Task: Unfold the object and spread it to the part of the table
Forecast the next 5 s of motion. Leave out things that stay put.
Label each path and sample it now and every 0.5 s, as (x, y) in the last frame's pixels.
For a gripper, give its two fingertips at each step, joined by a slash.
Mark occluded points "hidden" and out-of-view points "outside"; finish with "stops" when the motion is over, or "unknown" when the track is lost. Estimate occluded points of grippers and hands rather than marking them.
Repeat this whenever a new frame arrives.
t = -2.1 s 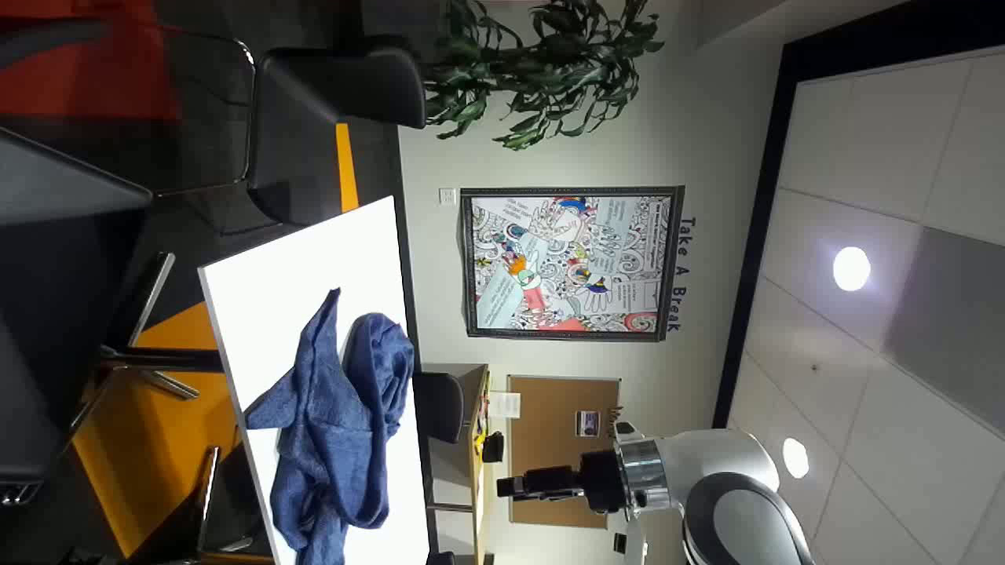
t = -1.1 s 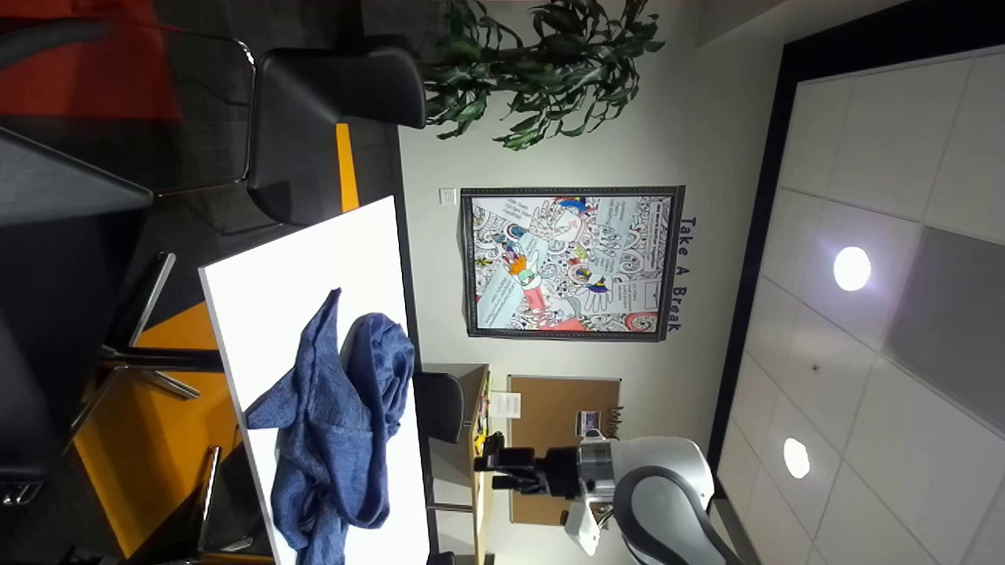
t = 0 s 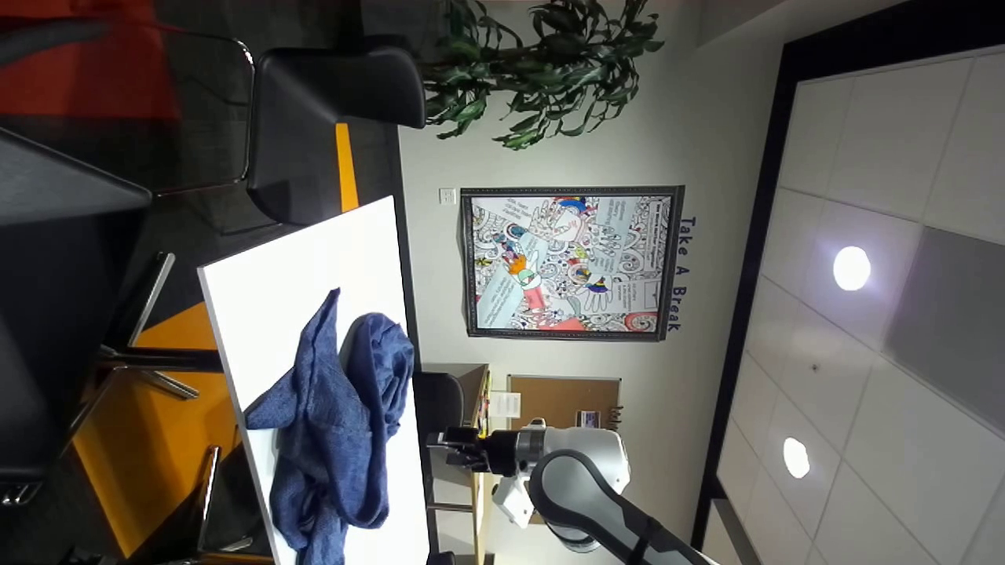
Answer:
blue cloth: (333, 433) (333, 433) (333, 433) (333, 433) (333, 433) (336, 432) (342, 426) (344, 418) (344, 413) (337, 406) (336, 405)
gripper: (448, 457)/(430, 440) (422, 455)/(403, 438) (405, 447)/(385, 429) (390, 446)/(372, 427) (379, 438)/(372, 430) (381, 430)/(381, 429) (426, 377)/(425, 376) (455, 324)/(455, 324) (448, 285)/(448, 285) (442, 286)/(440, 273) (451, 333)/(445, 305)

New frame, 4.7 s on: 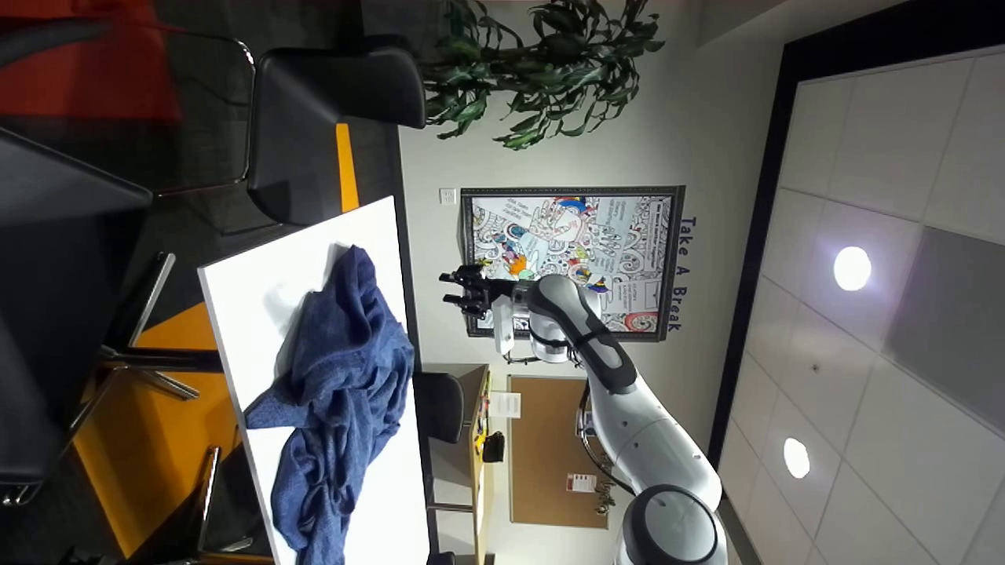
blue cloth: (336, 405) (336, 405) (336, 405) (336, 405) (336, 405) (336, 407) (336, 420) (335, 438) (334, 452) stops
gripper: (446, 297)/(442, 278) (448, 352)/(441, 325) (420, 419)/(411, 393) (385, 478)/(371, 452) (380, 475)/(365, 451) (357, 465)/(343, 445) (335, 475)/(331, 469) (331, 520)/(331, 519) (339, 542)/(331, 531) (340, 544)/(331, 530) (345, 549)/(332, 529)

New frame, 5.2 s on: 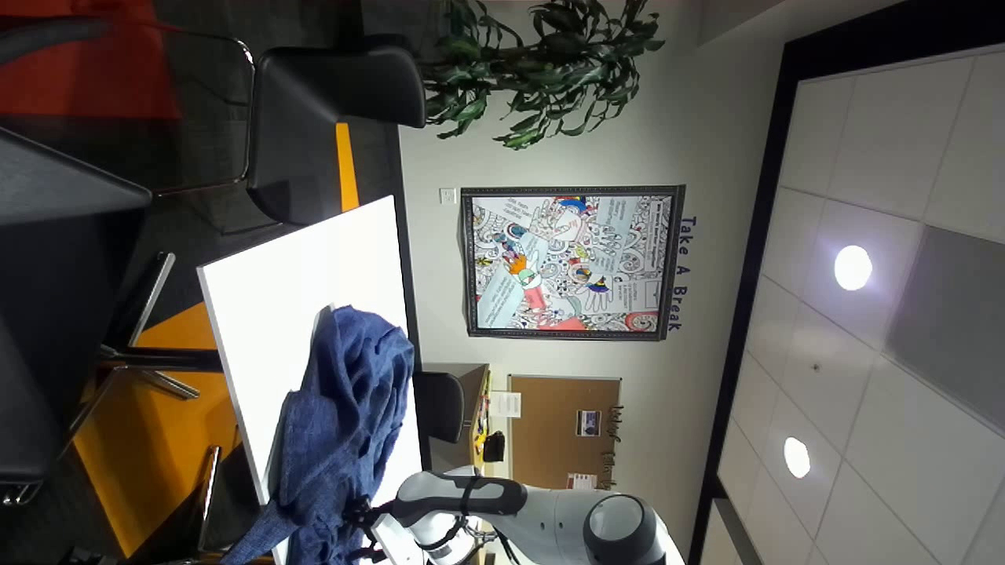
blue cloth: (334, 452) (334, 452) (334, 452) (334, 452) (334, 452) (334, 452) (334, 451) (333, 446) (331, 439) (323, 427) (312, 410)
gripper: (353, 555)/(334, 527) (373, 550)/(354, 520) (400, 530)/(381, 505) (408, 480)/(390, 462) (376, 437)/(358, 428) (343, 430)/(327, 429) (340, 394)/(336, 394) (348, 345)/(347, 345) (337, 307)/(336, 307) (325, 277)/(325, 277) (312, 244)/(311, 244)

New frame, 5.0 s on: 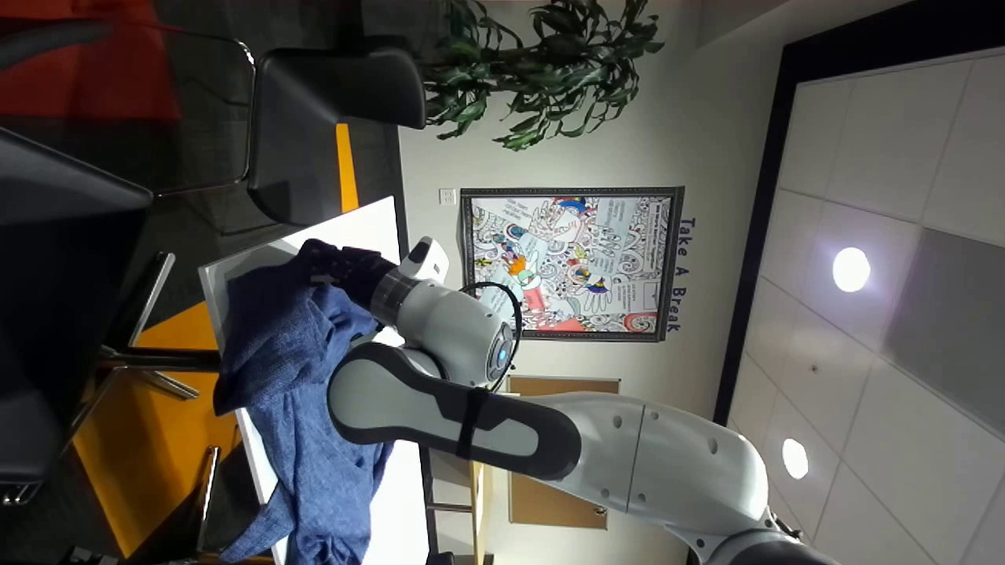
gripper: (312, 244)/(311, 244) (335, 252)/(320, 254) (381, 338)/(343, 337) (382, 390)/(346, 376) (390, 394)/(360, 374) (387, 381)/(363, 354) (396, 380)/(388, 347) (401, 352)/(407, 318) (402, 343)/(411, 310) (393, 334)/(403, 302) (383, 351)/(392, 317)

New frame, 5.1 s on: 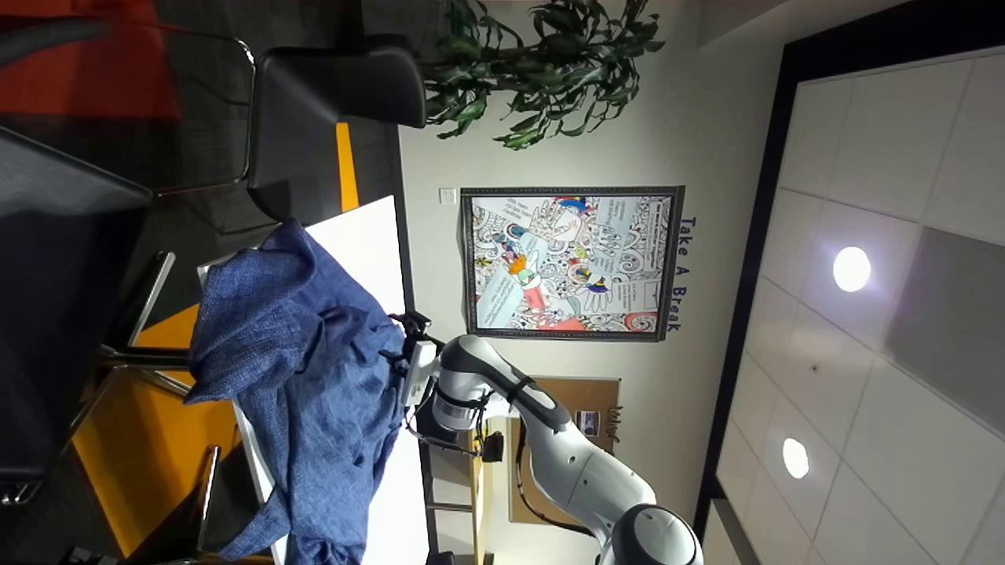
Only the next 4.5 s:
gripper: (383, 350)/(391, 317) (363, 338)/(367, 304) (349, 345)/(346, 315) (347, 336)/(345, 327) (378, 312)/(378, 310) (405, 280)/(405, 278) (402, 249)/(404, 245) (402, 259)/(410, 236) (395, 276)/(404, 243) (395, 288)/(403, 256)

